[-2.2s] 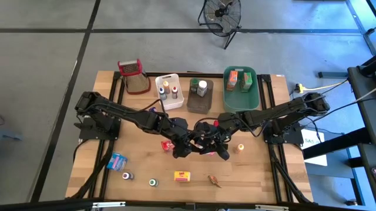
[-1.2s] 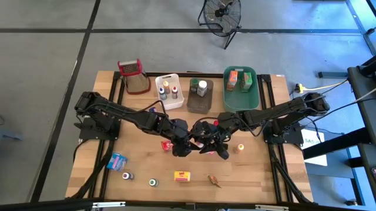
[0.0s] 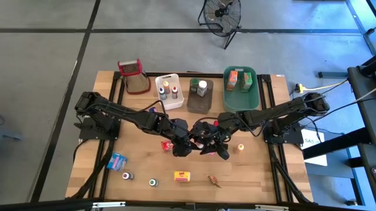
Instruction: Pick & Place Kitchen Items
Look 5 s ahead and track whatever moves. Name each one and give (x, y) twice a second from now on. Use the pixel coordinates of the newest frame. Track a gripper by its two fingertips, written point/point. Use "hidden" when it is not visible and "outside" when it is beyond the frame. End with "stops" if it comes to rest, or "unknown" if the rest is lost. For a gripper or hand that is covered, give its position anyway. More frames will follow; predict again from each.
pink bottle with white cap: (205, 149) (204, 148) (203, 147) (201, 145) (197, 141) (190, 134) (187, 131) (181, 122) (174, 112) (170, 103) hidden
robot's left gripper: (206, 144)/(201, 148) (205, 144)/(201, 148) (205, 144)/(201, 148) (203, 143)/(200, 147) (196, 138)/(192, 142) (187, 129)/(185, 134) (185, 127)/(183, 133) (179, 119)/(177, 125) (172, 108)/(170, 115) (166, 94)/(166, 101) (168, 90)/(168, 96)
robot's right gripper: (200, 155)/(197, 150) (199, 153)/(197, 147) (201, 153)/(198, 144) (204, 151)/(200, 142) (208, 149)/(205, 139) (210, 149)/(207, 139) (208, 145)/(207, 139) (223, 128)/(223, 128) (231, 130)/(231, 129) (229, 143)/(229, 143) (228, 145)/(228, 145)

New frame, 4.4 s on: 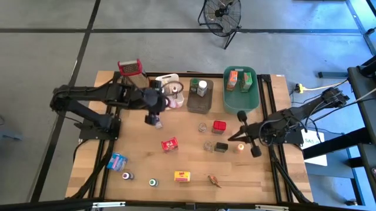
robot's left gripper: (168, 98)/(167, 105) (168, 90)/(167, 96) (168, 89)/(168, 94) (169, 92)/(169, 97) (170, 92)/(170, 97) (170, 93)/(170, 98) (169, 94)/(169, 99) stops

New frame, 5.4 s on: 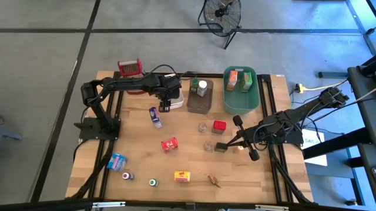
robot's left gripper: (169, 94)/(169, 103) (169, 94)/(169, 103) (168, 94)/(168, 103) (168, 92)/(168, 102) (160, 96)/(161, 106) (160, 107)/(161, 118) (159, 124)/(160, 135) (157, 136)/(160, 146) (157, 139)/(158, 150) (158, 136)/(161, 149) (159, 136)/(163, 148)
robot's right gripper: (225, 146)/(225, 146) (226, 146)/(225, 146) (226, 146)/(225, 146) (222, 145)/(221, 142) (219, 143)/(218, 132) (211, 145)/(209, 135) (197, 143)/(196, 133) (197, 144)/(195, 134) (196, 144)/(195, 134) (196, 144)/(195, 134) (193, 143)/(193, 133)

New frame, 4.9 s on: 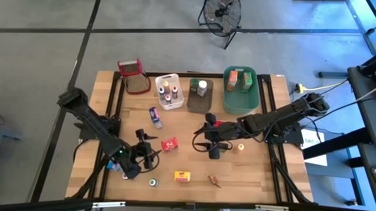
red carton with white print: (170, 145) (170, 144) (170, 144) (170, 144) (170, 144) (170, 144) (171, 144) (172, 144) (173, 142) (178, 139) (186, 136)
robot's left gripper: (159, 138)/(162, 150) (159, 137)/(163, 149) (159, 139)/(164, 150) (161, 139)/(165, 151) (163, 138)/(168, 149) (164, 140)/(170, 151) (165, 141)/(171, 151) (168, 141)/(171, 147) (171, 144)/(173, 150) (174, 136)/(176, 142) (182, 132)/(183, 138)
robot's right gripper: (194, 144)/(194, 134) (191, 141)/(191, 131) (191, 141)/(191, 131) (191, 141)/(191, 131) (191, 142)/(191, 131) (192, 145)/(191, 135) (192, 147)/(191, 136) (193, 150)/(191, 140) (193, 148)/(192, 138) (190, 144)/(190, 129) (189, 139)/(189, 124)

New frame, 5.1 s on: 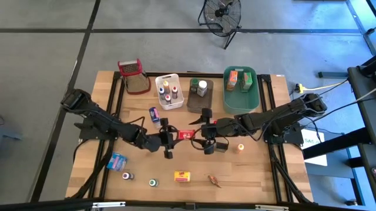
red carton with white print: (187, 135) (189, 132) (189, 131) (191, 130) (208, 113) (229, 93) (248, 79) (266, 77) (265, 79) (252, 80) (239, 81)
robot's left gripper: (183, 132)/(184, 138) (185, 129)/(186, 136) (186, 129)/(187, 136) (186, 127)/(187, 136) (180, 120)/(183, 131) (172, 115)/(175, 124) (167, 109)/(172, 117) (153, 98)/(160, 107) (150, 100)/(156, 110) (153, 108)/(158, 118) (156, 111)/(160, 121)
robot's right gripper: (189, 138)/(189, 124) (190, 140)/(188, 126) (188, 136)/(187, 127) (188, 134)/(188, 128) (202, 118)/(204, 113) (229, 95)/(234, 92) (244, 87)/(249, 84) (276, 75)/(282, 74) (245, 79)/(250, 78) (247, 80)/(252, 79) (242, 82)/(247, 81)

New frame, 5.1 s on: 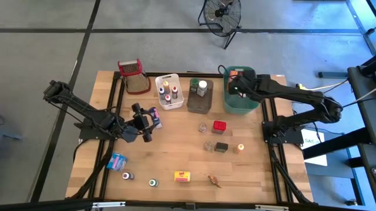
robot's right gripper: (241, 82)/(246, 81) (239, 82)/(244, 81) (237, 81)/(242, 80) (235, 80)/(240, 79) (236, 78)/(241, 78) (233, 79)/(238, 78) (232, 80)/(238, 79) (232, 80)/(238, 78) (232, 79)/(239, 78) (235, 77)/(243, 76) (236, 73)/(244, 70)

